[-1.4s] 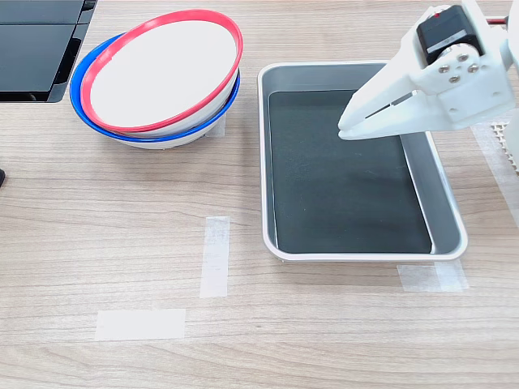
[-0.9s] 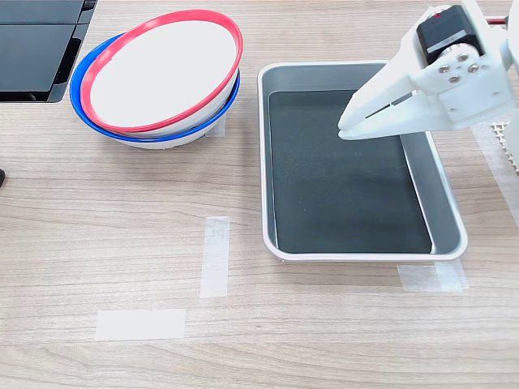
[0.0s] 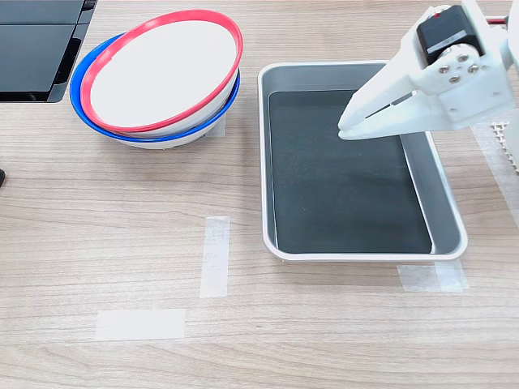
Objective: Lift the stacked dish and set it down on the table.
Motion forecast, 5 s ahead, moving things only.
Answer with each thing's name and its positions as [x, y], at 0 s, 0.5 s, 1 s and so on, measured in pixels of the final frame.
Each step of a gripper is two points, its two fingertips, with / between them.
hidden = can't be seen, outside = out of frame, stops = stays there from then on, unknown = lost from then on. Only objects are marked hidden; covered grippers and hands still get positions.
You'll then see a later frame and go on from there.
white bowl with red rim: [161, 74] [161, 74] [161, 74] [152, 77] [129, 86] [106, 94] [96, 134] [107, 221] [114, 254] [120, 253] [125, 252]
white robot gripper: [339, 126]/[340, 135] [292, 90]/[307, 103] [246, 54]/[274, 71] [216, 35]/[249, 54] [212, 43]/[237, 62] [207, 50]/[225, 71] [203, 86]/[217, 103] [201, 162]/[217, 174] [221, 168]/[234, 177] [255, 125]/[262, 135] [290, 83]/[290, 93]

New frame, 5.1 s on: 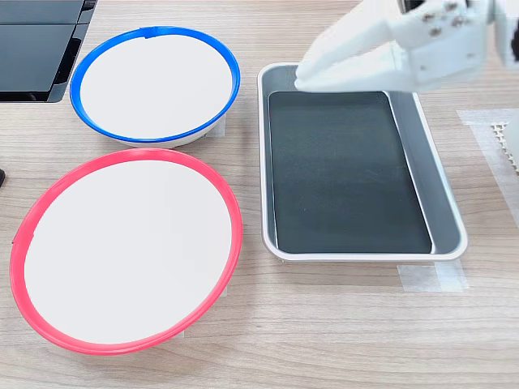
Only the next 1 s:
white robot gripper: [297, 75]/[296, 85] [317, 100]/[318, 109] [338, 125]/[340, 133]

